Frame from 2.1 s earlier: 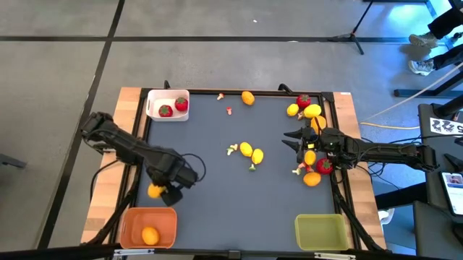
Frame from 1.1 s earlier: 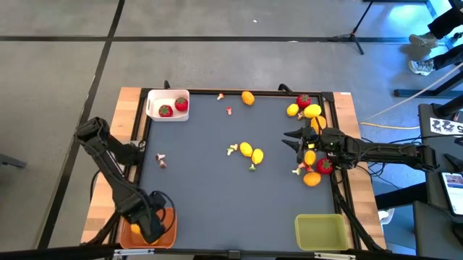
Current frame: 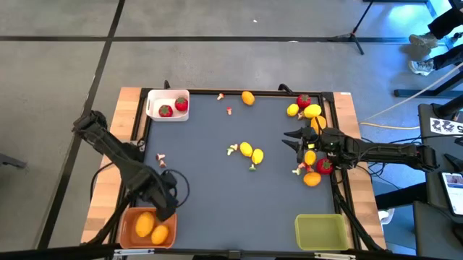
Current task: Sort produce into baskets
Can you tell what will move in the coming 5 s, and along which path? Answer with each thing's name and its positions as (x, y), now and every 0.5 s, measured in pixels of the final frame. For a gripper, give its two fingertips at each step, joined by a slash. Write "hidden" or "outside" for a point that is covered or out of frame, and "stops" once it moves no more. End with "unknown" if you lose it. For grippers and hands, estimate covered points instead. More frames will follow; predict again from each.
robot's left gripper: (152, 192)/(163, 208) (173, 158)/(185, 173) (208, 135)/(217, 151) (215, 129)/(225, 146) (224, 133)/(231, 150) (228, 138)/(234, 155) (228, 137)/(233, 155) (226, 143)/(229, 161) (224, 141)/(225, 160) stops
robot's right gripper: (282, 140)/(284, 134) (282, 140)/(284, 133) (282, 138)/(284, 131) (282, 136)/(284, 130) (280, 146)/(280, 140) (285, 170)/(284, 164) (294, 166)/(295, 160) (297, 173)/(298, 167) (298, 179)/(300, 173) (298, 179)/(300, 174) (295, 178)/(295, 178)

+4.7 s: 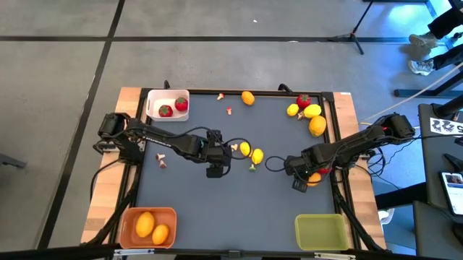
robot's right gripper: (298, 179)/(299, 176) (290, 179)/(290, 178) (289, 192)/(289, 191) (304, 212)/(304, 211) (315, 227)/(316, 226) (327, 224)/(328, 223) (327, 223)/(332, 218) (314, 212)/(318, 207) (301, 178)/(306, 173) (300, 164)/(306, 159) (299, 164)/(305, 159)

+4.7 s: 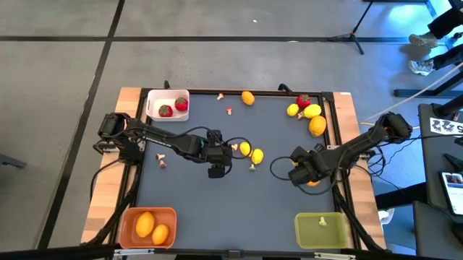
robot's right gripper: (301, 165)/(306, 160) (300, 166)/(305, 161) (301, 166)/(306, 162) (302, 165)/(302, 164) (299, 166)/(300, 165) (299, 186)/(300, 185) (309, 207)/(310, 206) (325, 216)/(326, 215) (329, 220)/(330, 219) (327, 224)/(333, 219) (292, 194)/(296, 186)

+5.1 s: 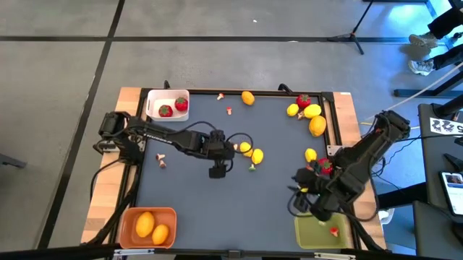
pale green toy mushroom: hidden hidden hidden (230, 151) hidden hidden hidden (244, 162) (245, 165) stops
robot's left gripper: (227, 146)/(227, 165) (224, 147)/(225, 164) (223, 141)/(228, 157) (226, 143)/(232, 157) (227, 147)/(230, 155) (231, 151)/(231, 152) (237, 156)/(237, 158) (244, 163)/(244, 165) (245, 164)/(244, 167) (244, 166)/(244, 169) (245, 164)/(244, 171)
robot's right gripper: (288, 187)/(292, 179) (279, 157)/(284, 150) (275, 144)/(281, 138) (274, 144)/(281, 138) (274, 144)/(280, 138) (274, 144)/(280, 138) (272, 146)/(278, 139) (256, 163)/(260, 154) (246, 169)/(249, 160) (244, 167)/(245, 165) (244, 166)/(244, 165)

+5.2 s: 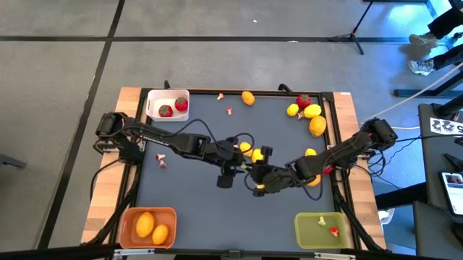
pale green toy mushroom: (245, 167) (254, 174) (271, 191) (287, 203) hidden hidden hidden (317, 220) stops
robot's left gripper: (246, 162)/(244, 172) (244, 162)/(242, 173) (244, 162)/(243, 173) (245, 162)/(243, 173) (247, 161)/(245, 172) (246, 161)/(245, 172) (245, 161)/(243, 171) (232, 153)/(232, 162) (222, 151)/(222, 161) (225, 149)/(224, 159) (230, 148)/(229, 159)
robot's right gripper: (244, 167)/(244, 165) (256, 175)/(256, 173) (274, 193)/(274, 191) (295, 210)/(295, 209) (316, 223)/(317, 222) (322, 221)/(325, 219) (320, 222)/(327, 216) (288, 193)/(293, 185) (274, 164)/(281, 157) (268, 151)/(274, 144) (261, 149)/(267, 141)

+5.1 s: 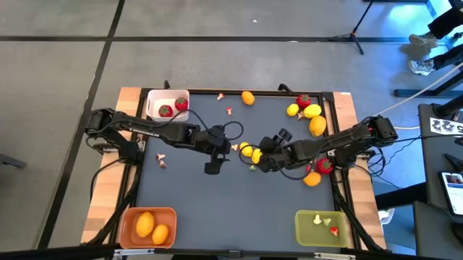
yellow mango: (246, 149) (246, 149) (246, 149) (246, 149) (246, 149) (246, 149) (242, 147) (221, 147) (195, 168) (169, 188) (161, 212)
robot's left gripper: (231, 148)/(229, 160) (231, 148)/(229, 166) (237, 139)/(237, 156) (243, 139)/(242, 156) (247, 142)/(245, 158) (248, 145)/(246, 157) (243, 144)/(241, 154) (221, 144)/(219, 156) (191, 160)/(190, 172) (165, 184)/(165, 196) (160, 206)/(160, 218)
robot's right gripper: (261, 148)/(267, 141) (261, 148)/(267, 141) (260, 148)/(265, 141) (258, 147)/(264, 140) (257, 146)/(262, 139) (253, 148)/(259, 141) (257, 152)/(262, 144) (257, 156)/(262, 148) stops

